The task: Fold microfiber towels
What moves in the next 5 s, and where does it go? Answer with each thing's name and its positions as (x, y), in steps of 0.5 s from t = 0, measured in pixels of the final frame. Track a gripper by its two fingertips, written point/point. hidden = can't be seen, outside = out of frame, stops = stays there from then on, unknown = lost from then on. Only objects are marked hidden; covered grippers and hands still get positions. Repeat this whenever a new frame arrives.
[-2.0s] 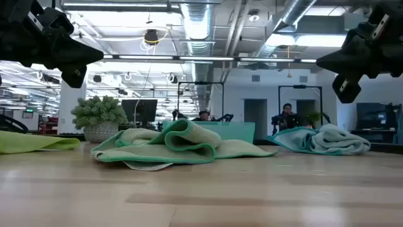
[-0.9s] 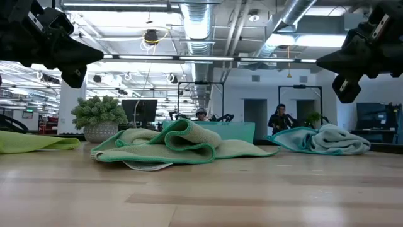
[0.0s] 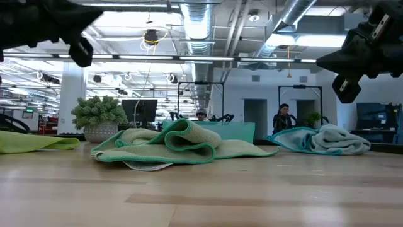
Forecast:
pale green microfiber towel: (176, 145) (176, 145) (180, 144) (188, 142) (186, 145) (189, 145) (193, 113) (197, 82) (201, 50) (184, 80) (166, 109)
robot's left gripper: (107, 16)/(107, 16) (129, 69)/(129, 69) (134, 159)/(144, 159) (153, 126)/(165, 121) (134, 149)/(144, 147) (152, 156)/(162, 151) (167, 146)/(167, 146) outside outside (172, 66)/(172, 66) (160, 91)/(156, 90)
robot's right gripper: (317, 63)/(316, 66) (317, 63)/(316, 66) (317, 63)/(316, 66) (317, 63)/(316, 66) (317, 64)/(316, 67) (317, 65)/(316, 68) (317, 65)/(316, 68) (317, 65)/(316, 68) (314, 61)/(313, 64) (314, 60)/(313, 63) (315, 41)/(313, 44)

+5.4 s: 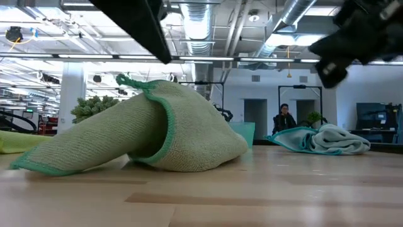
pale green microfiber towel: (151, 132) (149, 132) (144, 136) (140, 142) (140, 142) (154, 142) (154, 142) (154, 142) (156, 145) (168, 152) (175, 125)
robot's left gripper: (165, 63)/(158, 57) (173, 89)/(168, 79) (201, 65)/(198, 56) (175, 73)/(174, 70) (127, 124)/(126, 126) (117, 141)/(119, 145) (121, 89)/(124, 94) (178, 110)/(184, 103) (197, 148)/(209, 138) (236, 163)/(249, 149) (211, 61)/(211, 60)
robot's right gripper: (305, 45)/(302, 48) (239, 77)/(229, 79) (205, 125)/(185, 116) (242, 123)/(240, 123) (214, 117)/(207, 116) (254, 147)/(238, 147) (269, 140)/(266, 140) (275, 135)/(273, 135) (280, 152)/(278, 152) (286, 158)/(285, 158) (285, 157)/(284, 156)

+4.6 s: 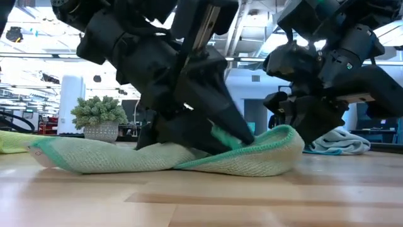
pale green microfiber towel: (171, 153) (176, 118) (169, 101) (155, 95) (144, 91) (140, 89) (158, 81) (215, 60) (225, 66) (217, 106) (204, 120)
robot's left gripper: (237, 163)/(247, 153) (207, 23)/(207, 23) outside outside outside outside outside outside outside (132, 43)/(132, 43) (95, 33)/(95, 33)
robot's right gripper: (287, 158)/(285, 158) (285, 151)/(284, 151) (281, 134)/(279, 133) (286, 115)/(278, 110) (286, 166)/(275, 155) (285, 145)/(284, 144) (320, 72)/(319, 72) outside (302, 0)/(302, 0) (312, 57)/(311, 57) outside

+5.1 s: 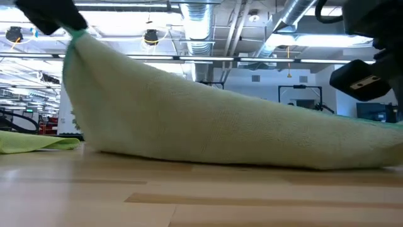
pale green microfiber towel: (201, 123) (194, 127) (187, 131) (193, 118) (212, 86) (204, 84) (214, 93) (208, 118) (199, 128) (204, 151) (208, 169)
robot's left gripper: (83, 27)/(83, 27) outside (64, 61)/(64, 61) (72, 86)/(72, 86) outside outside (130, 3)/(130, 3) (94, 51)/(94, 51) outside outside (112, 100)/(120, 102)
robot's right gripper: outside outside (326, 99)/(325, 100) (313, 132)/(313, 132) (386, 2)/(382, 4) (281, 37)/(282, 37) (293, 33)/(293, 33) (391, 99)/(388, 99) outside outside (370, 69)/(341, 78)

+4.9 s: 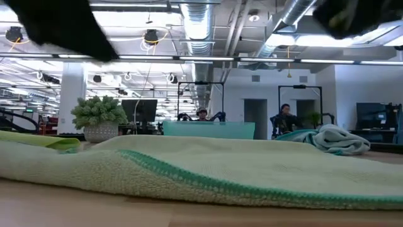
pale green microfiber towel: (208, 169) (208, 169) (208, 169) (208, 169) (208, 169) (208, 169) (208, 169) (203, 164) (201, 161) (205, 168) (206, 170)
robot's left gripper: (111, 72)/(118, 71) (137, 140)/(142, 142) (142, 148)/(147, 148) (151, 130)/(151, 130) (150, 91)/(150, 91) (142, 141)/(151, 140) (137, 150)/(141, 150) (159, 84)/(159, 84) (145, 76)/(145, 76) (124, 112)/(126, 113) (126, 122)/(134, 127)
robot's right gripper: (386, 27)/(348, 45) (371, 115)/(349, 116) (394, 110)/(367, 112) outside/(379, 121) (328, 114)/(323, 109) (318, 118)/(315, 113) (321, 116)/(317, 111) (335, 137)/(330, 132) (324, 138)/(321, 133) (273, 133)/(273, 132) (258, 124)/(258, 123)

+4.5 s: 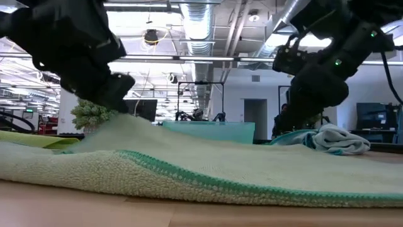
pale green microfiber towel: (205, 168) (206, 170) (207, 172) (208, 172) (208, 168) (208, 161) (214, 162) (216, 160) (230, 155) (230, 154) (220, 155)
robot's left gripper: (124, 112)/(126, 113) (126, 122)/(134, 127) (142, 151)/(147, 152) (152, 127)/(153, 128) (129, 146)/(130, 147) (131, 126)/(131, 127) (127, 125)/(127, 125) (100, 144)/(100, 144) (72, 146)/(72, 146) (105, 144)/(105, 144) (84, 153)/(70, 158)
robot's right gripper: (273, 133)/(273, 132) (258, 124)/(258, 123) (255, 133)/(255, 133) (245, 149)/(245, 149) (226, 160)/(226, 160) (239, 155)/(239, 154) (228, 126)/(228, 127) (215, 157)/(215, 157) (237, 155)/(238, 155) (229, 151)/(229, 151) (224, 148)/(224, 147)

